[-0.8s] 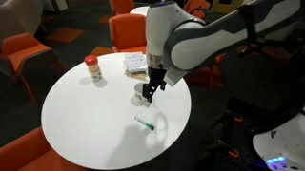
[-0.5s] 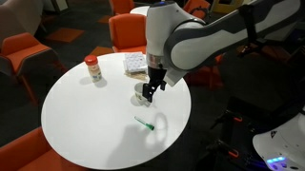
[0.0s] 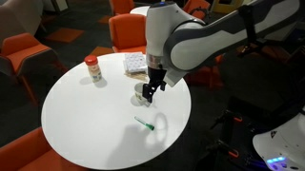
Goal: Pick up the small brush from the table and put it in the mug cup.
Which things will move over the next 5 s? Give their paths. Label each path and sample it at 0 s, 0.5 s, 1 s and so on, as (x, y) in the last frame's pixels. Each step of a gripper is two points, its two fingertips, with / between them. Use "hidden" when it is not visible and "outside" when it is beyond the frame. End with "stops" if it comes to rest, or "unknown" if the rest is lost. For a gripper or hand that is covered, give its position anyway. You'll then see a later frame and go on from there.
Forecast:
small green brush: (144, 123) (144, 123) (144, 123) (144, 123) (144, 124) (142, 123) (139, 108) (137, 95) hidden hidden hidden
gripper: (161, 90)/(150, 101) (155, 102)/(145, 115) (151, 114)/(141, 127) (149, 118)/(140, 128) (144, 123)/(141, 127) (142, 122)/(142, 122) (137, 108)/(136, 108) (136, 90)/(136, 90) (140, 80)/(140, 80) (142, 81)/(141, 81) (143, 81)/(136, 83)

